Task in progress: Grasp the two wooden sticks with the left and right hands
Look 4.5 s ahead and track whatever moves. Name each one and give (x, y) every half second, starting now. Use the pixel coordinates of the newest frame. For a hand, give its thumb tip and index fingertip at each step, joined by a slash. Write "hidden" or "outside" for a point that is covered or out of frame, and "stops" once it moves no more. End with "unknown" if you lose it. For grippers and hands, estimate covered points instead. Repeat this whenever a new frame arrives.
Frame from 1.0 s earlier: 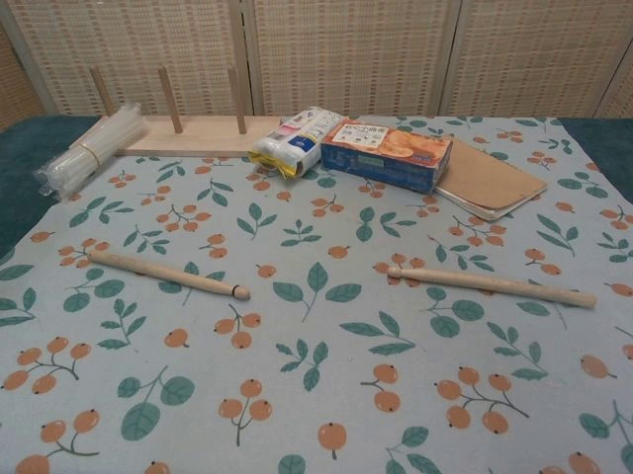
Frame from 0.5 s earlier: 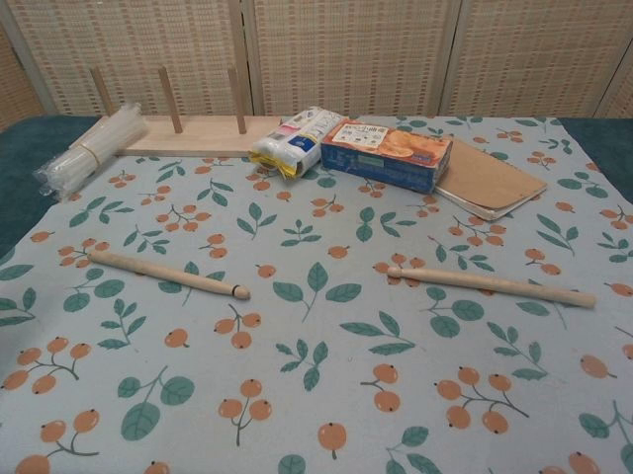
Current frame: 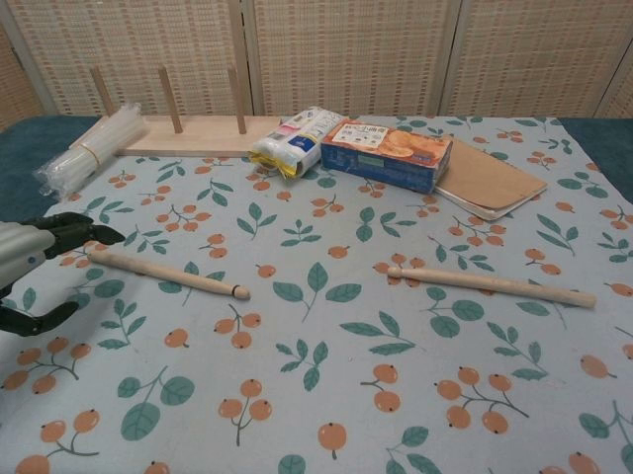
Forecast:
wooden stick with black ring: (167, 275) (163, 281) (155, 289) (151, 281) (141, 264) (114, 244) (104, 242) (100, 240) (102, 232) (119, 203)
plain wooden stick: (493, 284) (493, 284) (493, 284) (493, 284) (493, 284) (493, 284) (492, 285) (492, 290) (483, 289) (444, 247)
left robot hand: (76, 305)/(123, 239) (116, 301)/(147, 264) (121, 293)/(135, 278) (120, 289)/(129, 273) (115, 278)/(122, 260) (89, 259)/(95, 244) (77, 257)/(82, 243) (76, 256)/(80, 241) (76, 248)/(80, 233) (87, 223)/(90, 207)
right robot hand: outside outside outside outside outside (602, 274)/(546, 205) (558, 302)/(522, 267) (554, 314)/(529, 287) (546, 307)/(532, 288) (509, 276)/(494, 250)

